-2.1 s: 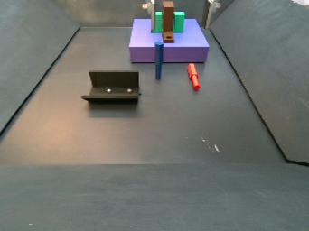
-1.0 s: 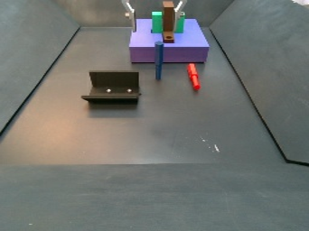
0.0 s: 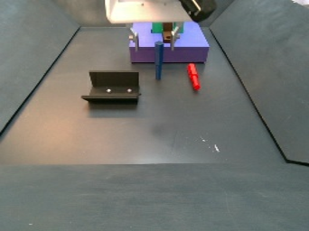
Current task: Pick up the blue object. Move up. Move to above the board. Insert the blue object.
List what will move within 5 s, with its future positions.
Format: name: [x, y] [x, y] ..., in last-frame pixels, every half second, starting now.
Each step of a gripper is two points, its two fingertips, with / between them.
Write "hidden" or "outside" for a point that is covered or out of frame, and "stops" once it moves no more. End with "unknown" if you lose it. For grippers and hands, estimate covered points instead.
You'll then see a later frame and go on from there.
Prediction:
blue cylindrical peg: [159, 60] [159, 60] [159, 60] [155, 60] [156, 61] [156, 62] [155, 62] [155, 40] [158, 0] hidden hidden
gripper: [137, 48]/[169, 48] [139, 60]/[170, 59] [138, 57]/[170, 57] [147, 56]/[161, 56] [147, 57]/[162, 56] [147, 59]/[162, 58] [147, 58]/[162, 58] [146, 31]/[162, 30] outside outside outside

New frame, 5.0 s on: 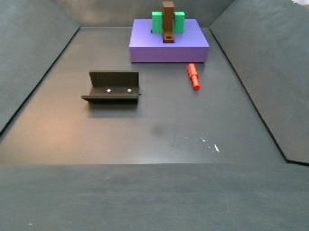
blue cylindrical peg: hidden hidden hidden hidden hidden [168, 3] [166, 4] [167, 5] [167, 8] [168, 11] [167, 14]
gripper: outside outside outside outside outside outside outside outside [161, 2]/[171, 1] [161, 8]/[171, 7] [160, 10]/[171, 8]

